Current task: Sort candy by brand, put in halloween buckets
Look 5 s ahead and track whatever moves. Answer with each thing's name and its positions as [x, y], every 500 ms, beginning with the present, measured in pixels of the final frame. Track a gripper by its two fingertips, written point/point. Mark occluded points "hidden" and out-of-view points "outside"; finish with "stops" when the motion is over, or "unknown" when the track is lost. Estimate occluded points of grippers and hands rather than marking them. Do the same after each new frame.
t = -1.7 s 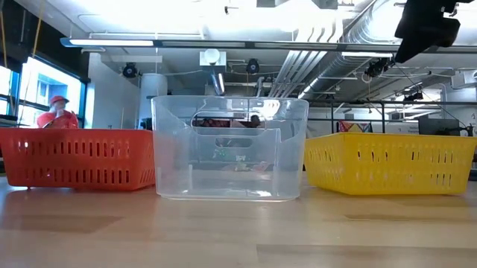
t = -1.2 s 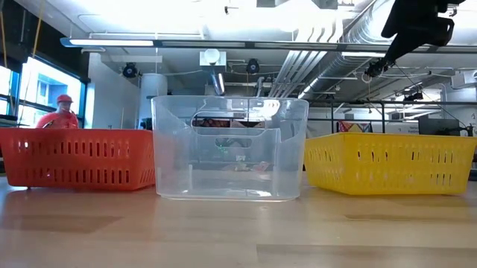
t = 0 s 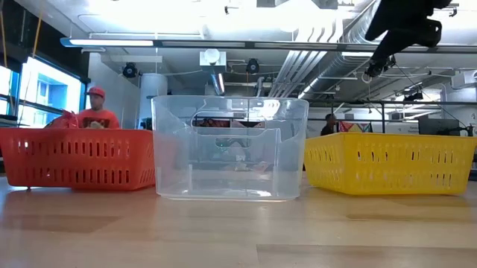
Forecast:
robot's left gripper: outside outside [353, 65]/[357, 59] [332, 66]/[343, 46] [222, 7]/outside [186, 12]/outside [186, 12]/outside outside outside outside [190, 26]/[195, 6]
robot's right gripper: [370, 40]/[376, 60] outside/[349, 25] outside/[340, 9] outside/[344, 7] outside outside outside outside [414, 75]/[415, 76] [396, 99]/[409, 109] [312, 104]/[332, 110]

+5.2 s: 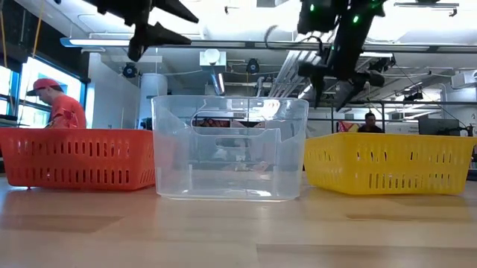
red candy packet: hidden hidden hidden hidden hidden hidden [380, 91] [382, 180] stops
robot's left gripper: [193, 43]/[199, 24] [192, 65]/[196, 52] [188, 70]/[192, 58] [188, 72]/[192, 60] [188, 72]/[192, 61] [188, 72]/[192, 61] [187, 73]/[192, 60] [179, 79]/[186, 68] [155, 113]/[163, 110] [154, 120]/[162, 117] [158, 119]/[165, 113]
robot's right gripper: [317, 109]/[336, 112] [342, 150]/[361, 149] [339, 169]/[358, 168] [338, 174]/[355, 174] [340, 165]/[342, 165] [324, 121]/[324, 121] [380, 91]/[379, 95] [342, 71]/[342, 94] [306, 101]/[319, 107] [350, 143]/[356, 142] [376, 156]/[376, 156]

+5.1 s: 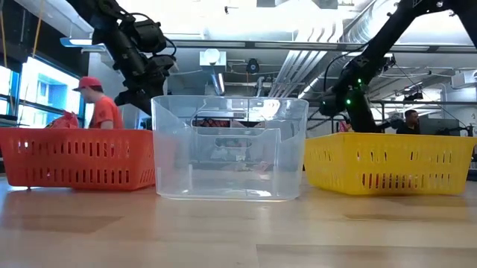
yellow candy packet: hidden hidden hidden hidden hidden hidden hidden hidden hidden [356, 130] [389, 97]
robot's left gripper: [159, 118]/[166, 113] [159, 118]/[165, 113] [164, 115]/[171, 110] [166, 114]/[173, 109] [167, 114]/[173, 108] [171, 112]/[177, 106] [171, 111]/[177, 106] [171, 111]/[177, 106] [171, 112]/[178, 106] [172, 111]/[178, 104] [178, 107]/[184, 99]
robot's right gripper: [376, 158]/[376, 158] [374, 172]/[374, 172] [365, 152]/[365, 152] [370, 165]/[370, 165] [366, 173]/[366, 173] [361, 157]/[361, 157] [363, 159]/[369, 158] [366, 164]/[381, 162] [372, 172]/[379, 171] [365, 145]/[366, 145] [371, 91]/[371, 91]

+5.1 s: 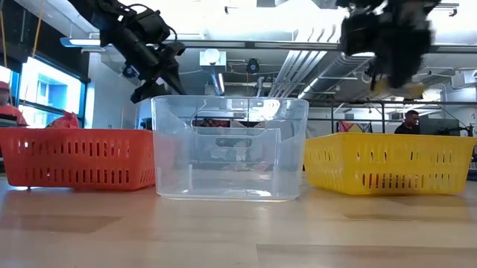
yellow candy packet: [397, 89] [379, 109] hidden hidden hidden hidden hidden hidden hidden hidden hidden
robot's left gripper: [180, 105]/[187, 97] [203, 74]/[208, 60] [162, 12]/outside [151, 63]/[157, 51] [127, 128]/[137, 125] [120, 140]/[121, 140] [101, 140]/[101, 140] [103, 146]/[103, 146] [94, 152]/[94, 152] [89, 157]/[89, 157] [133, 117]/[133, 117]
robot's right gripper: [396, 90]/[396, 90] [379, 95]/[375, 101] [331, 53]/[335, 80] [301, 19]/[310, 47] [289, 66]/[302, 80] [283, 72]/[292, 85] [284, 73]/[293, 87] [283, 73]/[293, 86] [282, 72]/[293, 86] stops

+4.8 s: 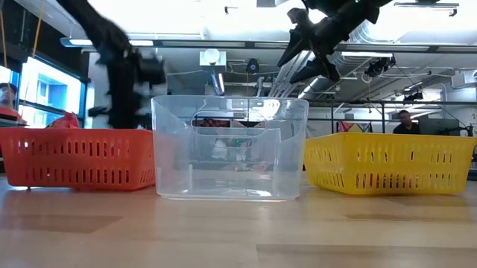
robot's left gripper: [130, 145]/[130, 145] [112, 126]/[112, 126] [100, 153]/[100, 153] [112, 156]/[112, 156] [95, 155]/[95, 155] [98, 161]/[98, 161] [97, 167]/[97, 167] [122, 172]/[122, 172] [191, 180]/[191, 180] [204, 147]/[204, 147] [190, 149]/[190, 148]
robot's right gripper: [279, 67]/[290, 83] [280, 69]/[290, 83] [280, 69]/[290, 83] [281, 67]/[290, 82] [282, 69]/[292, 83] [281, 69]/[292, 82] [282, 70]/[292, 83] [283, 71]/[293, 84] [282, 70]/[291, 82] [284, 56]/[292, 69] [286, 48]/[296, 64]

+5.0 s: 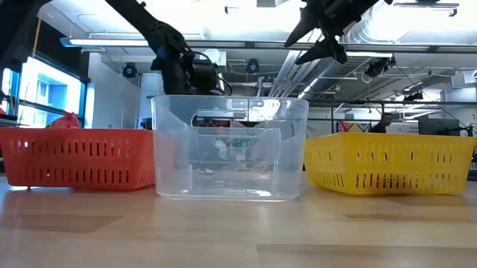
yellow candy packet: [204, 171] [204, 171] [206, 172] [206, 171] [206, 170] hidden [283, 69] [350, 109] hidden hidden hidden
robot's left gripper: [190, 149]/[190, 148] [217, 148]/[212, 149] [210, 164]/[200, 166] [206, 173]/[196, 175] [194, 156]/[193, 156] [177, 106]/[177, 106] [284, 74]/[284, 74] [352, 115]/[353, 114] [322, 123]/[331, 112] [231, 75]/[242, 57] [206, 61]/[213, 46]
robot's right gripper: [286, 48]/[296, 64] [286, 49]/[296, 65] [288, 50]/[297, 65] [289, 50]/[298, 66] [289, 50]/[298, 66] [299, 60]/[306, 73] [324, 46]/[329, 59] [333, 24]/[340, 41] [340, 39]/[346, 56] [455, 58]/[449, 84] outside

